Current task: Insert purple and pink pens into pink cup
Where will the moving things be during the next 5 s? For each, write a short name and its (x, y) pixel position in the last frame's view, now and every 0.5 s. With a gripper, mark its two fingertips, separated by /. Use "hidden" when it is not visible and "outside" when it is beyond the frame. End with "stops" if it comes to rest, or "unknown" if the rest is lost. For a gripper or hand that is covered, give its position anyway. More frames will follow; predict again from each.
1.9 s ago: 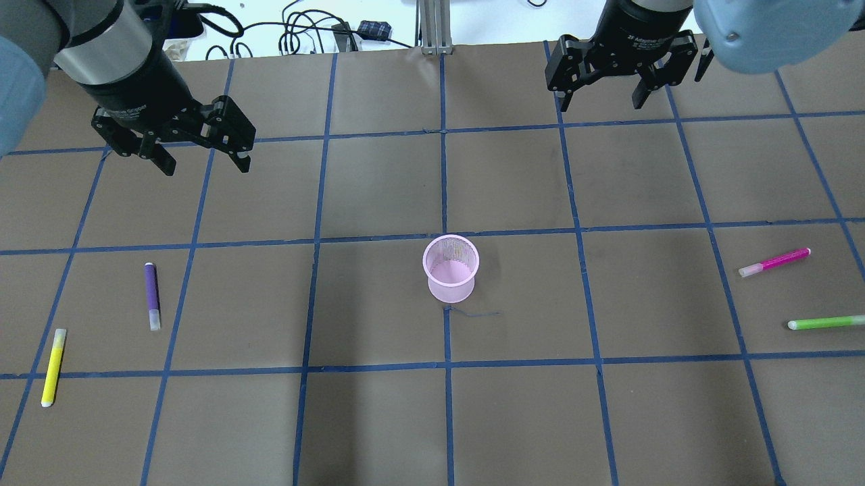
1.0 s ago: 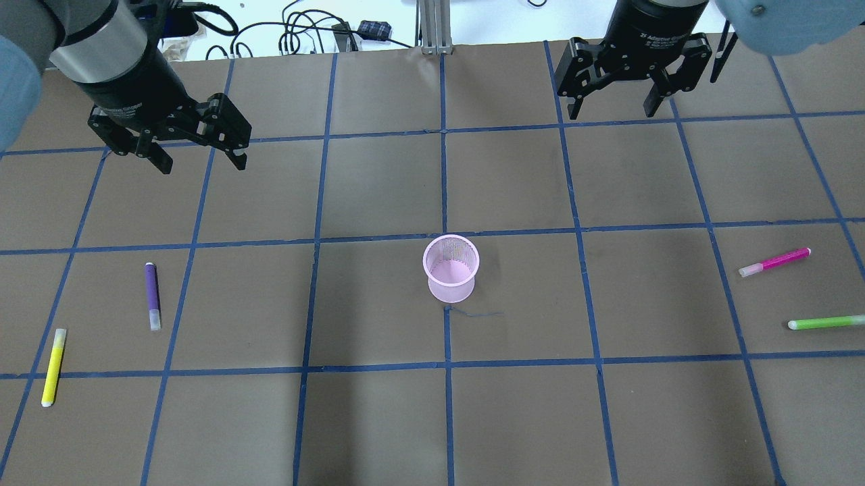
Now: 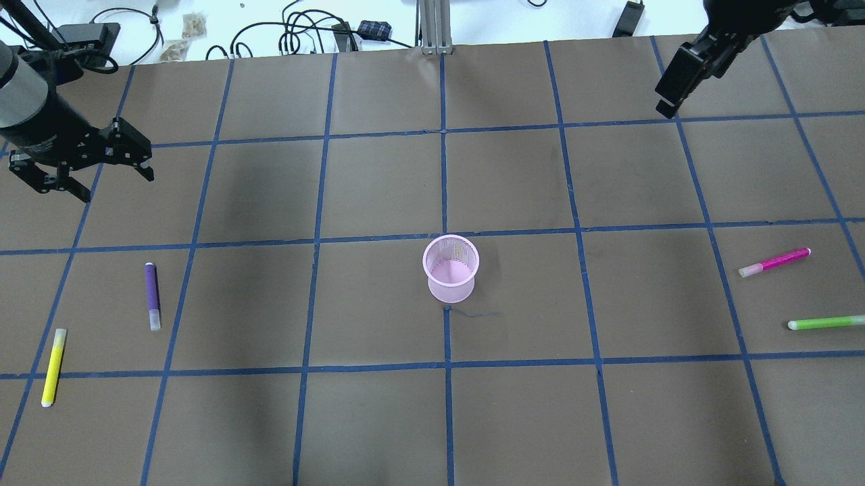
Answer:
purple pen: (153, 296) (153, 296) (153, 296) (153, 296) (153, 296) (150, 290) (143, 273) (135, 257) (136, 225) (137, 210) (134, 206)
robot's left gripper: (94, 195)/(152, 176) (86, 231)/(140, 210) (103, 262)/(153, 241) (116, 275)/(162, 254) (126, 280)/(169, 261) (139, 281)/(165, 269) (146, 274)/(155, 270) (132, 252)/(141, 249) (125, 196)/(134, 193) (127, 183)/(137, 180) (123, 178)/(133, 176)
robot's right gripper: (662, 112)/(710, 76) (741, 119)/(766, 71) (839, 147)/(832, 96) outside/(854, 139) (864, 220)/(826, 178) (838, 262)/(804, 222) (818, 281)/(791, 241) (814, 279)/(792, 244) (804, 271)/(794, 254) (804, 265)/(799, 257) (813, 251)/(809, 243)

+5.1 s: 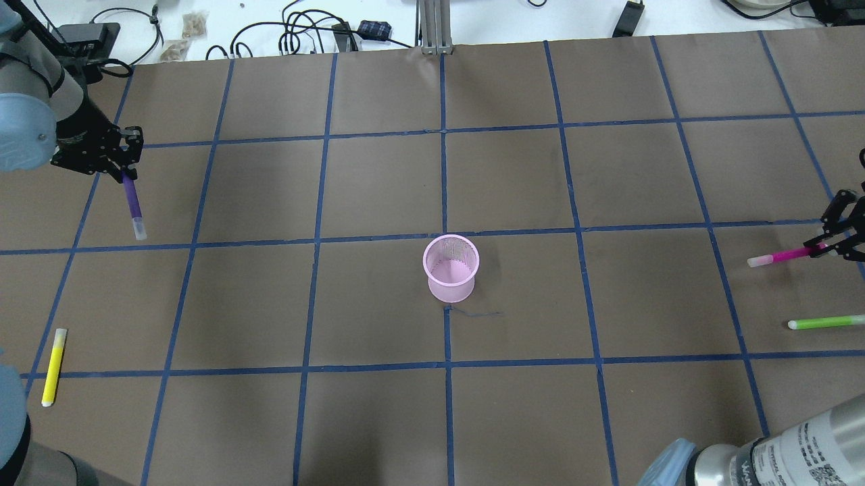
purple pen: (134, 205) (140, 199) (146, 193) (149, 190) (157, 186) (158, 186) (173, 179) (241, 159) (348, 168) (428, 204) (439, 226)
pink pen: (785, 255) (701, 231) (617, 206) (565, 197) (477, 238) hidden (459, 269) stops
robot's left gripper: (123, 178)/(133, 175) (133, 168)/(143, 166) (139, 163)/(149, 162) (142, 160)/(152, 159) (148, 156)/(158, 154) (149, 156)/(159, 155) (154, 150)/(164, 149) (230, 124)/(240, 122) (348, 135)/(358, 132) (413, 173)/(423, 169) (423, 200)/(432, 197)
robot's right gripper: (814, 245)/(810, 236) (778, 197)/(774, 187) (674, 182)/(672, 173) (567, 206)/(566, 196) (514, 237)/(513, 227) (488, 253)/(487, 243) (493, 240)/(491, 203) (547, 173)/(552, 113) (596, 151)/(623, 93) (583, 138)/(644, 103) (579, 135)/(656, 127)

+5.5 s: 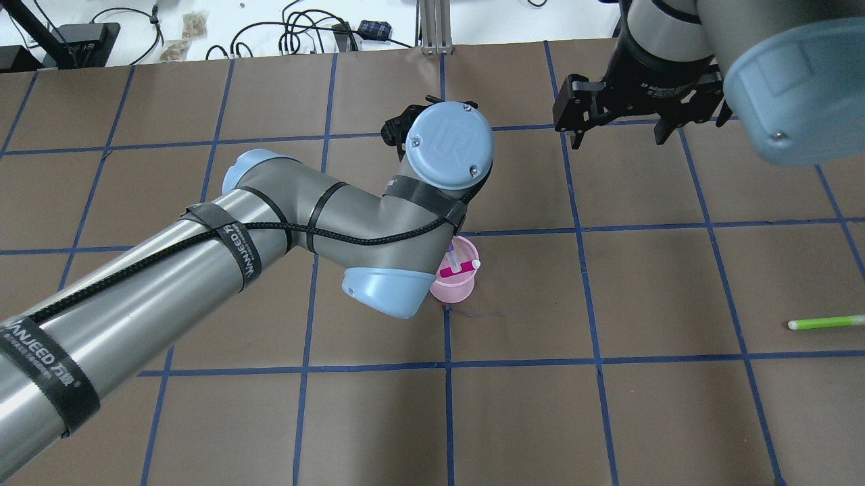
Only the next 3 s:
robot's left gripper: (428, 211)/(437, 208) (428, 221)/(438, 218) (412, 226)/(457, 210) (382, 199)/(434, 182) (294, 172)/(351, 158) (220, 170)/(282, 163) (182, 179)/(248, 177)

